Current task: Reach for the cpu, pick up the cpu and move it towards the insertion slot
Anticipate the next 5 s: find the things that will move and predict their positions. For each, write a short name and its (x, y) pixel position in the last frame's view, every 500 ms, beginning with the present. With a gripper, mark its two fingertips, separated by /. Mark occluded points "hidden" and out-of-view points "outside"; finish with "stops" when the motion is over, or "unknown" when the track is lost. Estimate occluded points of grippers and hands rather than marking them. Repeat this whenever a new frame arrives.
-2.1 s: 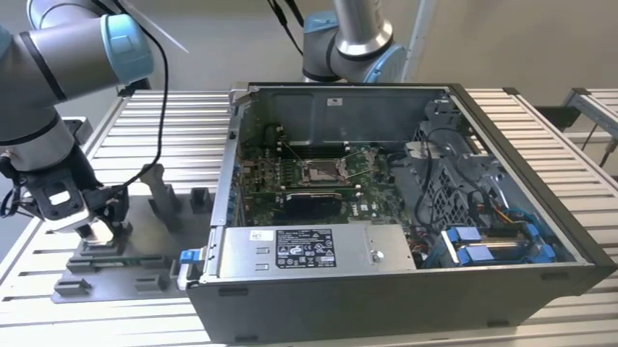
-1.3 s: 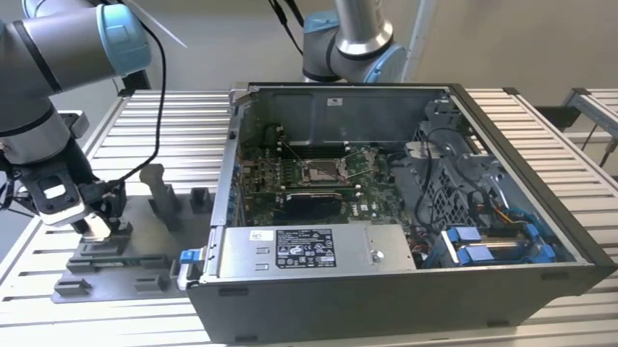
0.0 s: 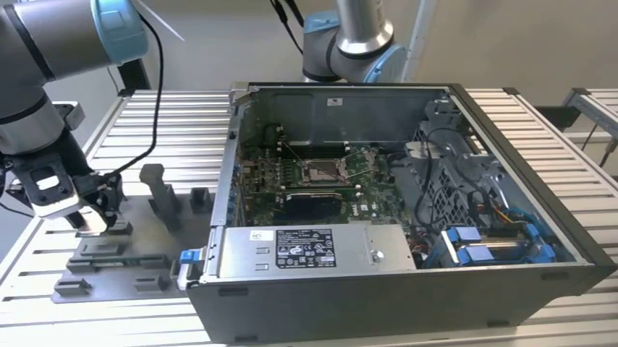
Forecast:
square metallic CPU: (92, 225) (90, 222) (88, 220) (86, 217) (84, 215) (83, 213) (81, 211) stops
gripper: (102, 222)/(102, 222) (100, 220)/(100, 220) (99, 217)/(99, 217) (97, 214)/(97, 214) (95, 212)/(95, 212) (94, 210)/(94, 210) (93, 209)/(93, 209) stops

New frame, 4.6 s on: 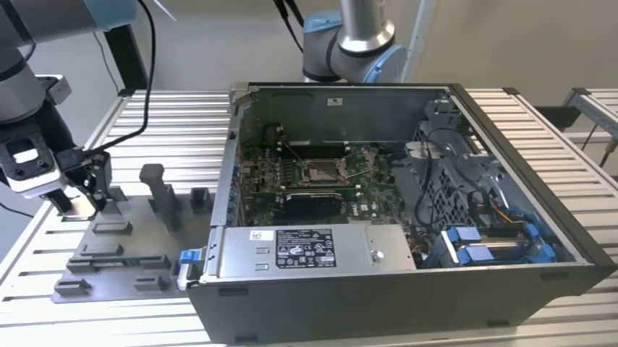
square metallic CPU: (79, 209) (78, 208) (78, 207) (77, 206) (76, 205) (75, 203) (74, 201) (72, 200) (70, 197) (67, 192) (63, 187)
gripper: (91, 206)/(91, 206) (90, 206)/(90, 206) (90, 205)/(90, 205) (88, 204)/(88, 204) (88, 202)/(88, 202) (87, 201)/(87, 201) (86, 200)/(86, 200) (85, 199)/(85, 199) (83, 195)/(83, 195) (81, 192)/(81, 192) (78, 188)/(78, 188)

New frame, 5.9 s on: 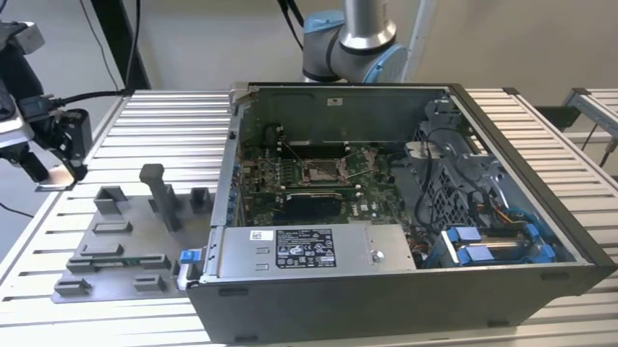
square metallic CPU: (57, 178) (52, 172) (47, 165) (43, 159) (41, 155) (45, 155) (48, 154) (52, 154) (56, 153) (60, 153) (64, 153)
gripper: (70, 176)/(70, 176) (65, 170)/(65, 170) (60, 162)/(60, 162) (55, 156)/(55, 156) (53, 152)/(53, 152) (52, 151)/(52, 151) (52, 151)/(52, 151) (60, 151)/(60, 151) (69, 151)/(69, 151) stops

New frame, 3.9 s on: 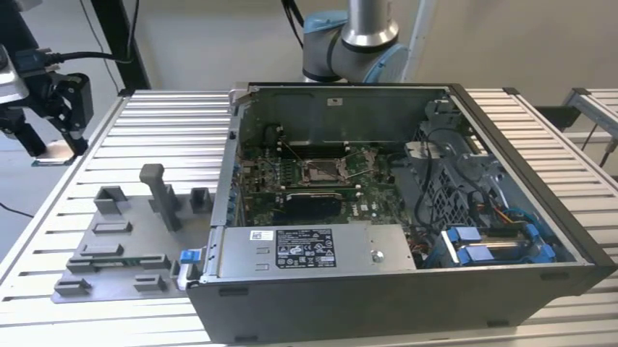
square metallic CPU: (55, 153) (59, 153) (63, 153) (67, 153) (71, 152) (74, 152) (77, 152) (81, 152) (83, 151) (86, 151) (99, 151)
gripper: (68, 151)/(68, 151) (72, 151)/(72, 151) (72, 150)/(72, 150) (76, 150)/(76, 150) (82, 150)/(82, 150) (89, 150)/(89, 150) (93, 150)/(93, 150) (95, 150)/(95, 150) (95, 150)/(95, 150) (99, 150)/(99, 150) (110, 149)/(110, 149)

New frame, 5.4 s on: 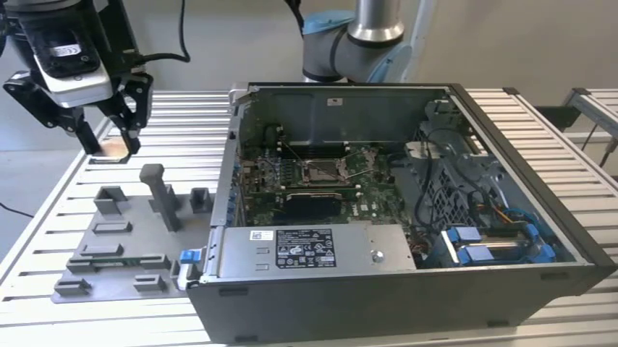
square metallic CPU: (111, 150) (120, 150) (129, 150) (138, 149) (145, 149) (147, 149) (148, 149) (151, 149) (158, 149) (176, 149) (193, 148)
gripper: (122, 149)/(122, 149) (134, 149)/(134, 149) (142, 148)/(142, 148) (149, 148)/(149, 148) (155, 148)/(155, 148) (158, 148)/(158, 148) (158, 148)/(158, 148) (159, 148)/(159, 148) (169, 148)/(169, 148) (185, 147)/(185, 147) (201, 147)/(201, 147)

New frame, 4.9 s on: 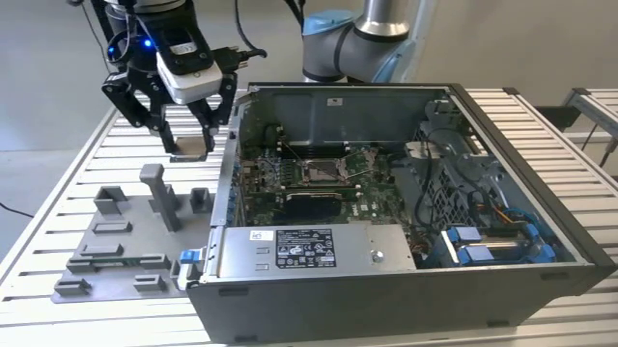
square metallic CPU: (189, 148) (206, 148) (222, 147) (237, 147) (253, 146) (268, 146) (283, 146) (299, 145) (314, 145) (325, 144) (329, 144)
gripper: (198, 147)/(198, 147) (214, 147)/(214, 147) (228, 146)/(228, 146) (244, 146)/(244, 146) (258, 146)/(258, 146) (274, 145)/(274, 145) (289, 145)/(289, 145) (303, 144)/(303, 144) (319, 144)/(319, 144) (332, 144)/(332, 144) (340, 144)/(340, 144)

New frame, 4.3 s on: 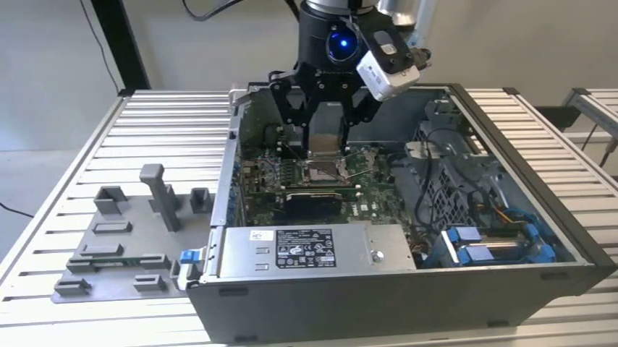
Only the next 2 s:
square metallic CPU: (323, 145) (328, 144) (332, 144) (336, 144) (339, 144)
gripper: (327, 144)/(327, 144) (337, 144)/(337, 144) (343, 143)/(343, 143) stops

